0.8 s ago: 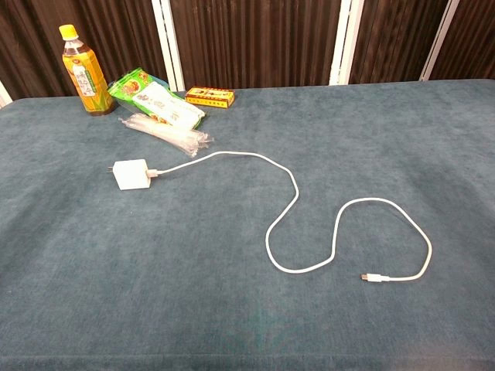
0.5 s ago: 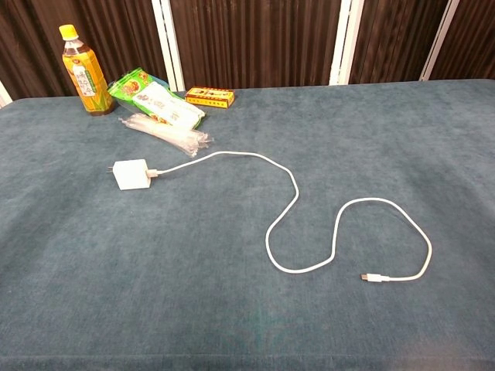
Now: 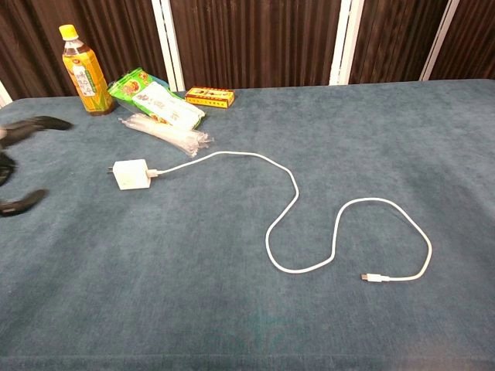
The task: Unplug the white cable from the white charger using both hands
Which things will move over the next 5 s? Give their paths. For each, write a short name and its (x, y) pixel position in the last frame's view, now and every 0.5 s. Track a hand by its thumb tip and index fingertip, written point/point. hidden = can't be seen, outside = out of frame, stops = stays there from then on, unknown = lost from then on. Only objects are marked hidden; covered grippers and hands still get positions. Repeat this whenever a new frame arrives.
white charger: (131, 175) (131, 175) (131, 175) (134, 174) (147, 174) (157, 175) (161, 170) (164, 164) (163, 161) stops
white cable: (303, 217) (303, 217) (303, 217) (304, 216) (309, 213) (313, 210) stops
left robot hand: (46, 192)/(72, 126) (122, 182)/(137, 142) (130, 183)/(139, 151) (140, 183)/(143, 157) (154, 183)/(154, 156) (165, 187)/(169, 154) (169, 184)/(175, 148) (172, 179)/(179, 142) (173, 176)/(178, 139) stops
right robot hand: outside outside outside outside outside (397, 141)/(377, 71) (246, 143)/(240, 112) (207, 163)/(206, 140) (197, 165)/(198, 146) (189, 163)/(193, 148) (184, 159)/(189, 145)

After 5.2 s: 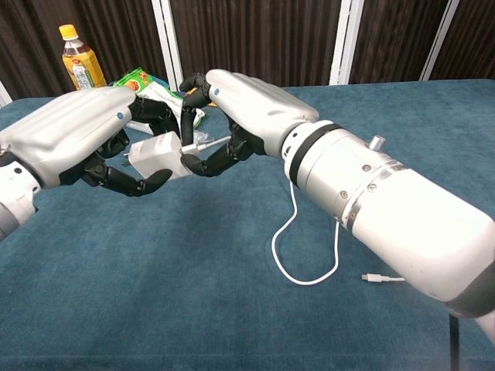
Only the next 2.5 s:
white charger: (159, 157) (159, 152) (142, 151) (126, 181) (137, 195) (138, 196)
white cable: (313, 207) (314, 206) (334, 207) (357, 220) stops
left robot hand: (171, 172)/(176, 134) (168, 166)/(174, 131) (150, 165)/(157, 132) (130, 191)/(138, 163) (122, 195)/(138, 166) (80, 174)/(104, 129)
right robot hand: (183, 158)/(187, 144) (193, 150)/(200, 137) (237, 139)/(244, 128) (297, 173)/(297, 158) (313, 175)/(290, 133) (388, 178)/(355, 97)

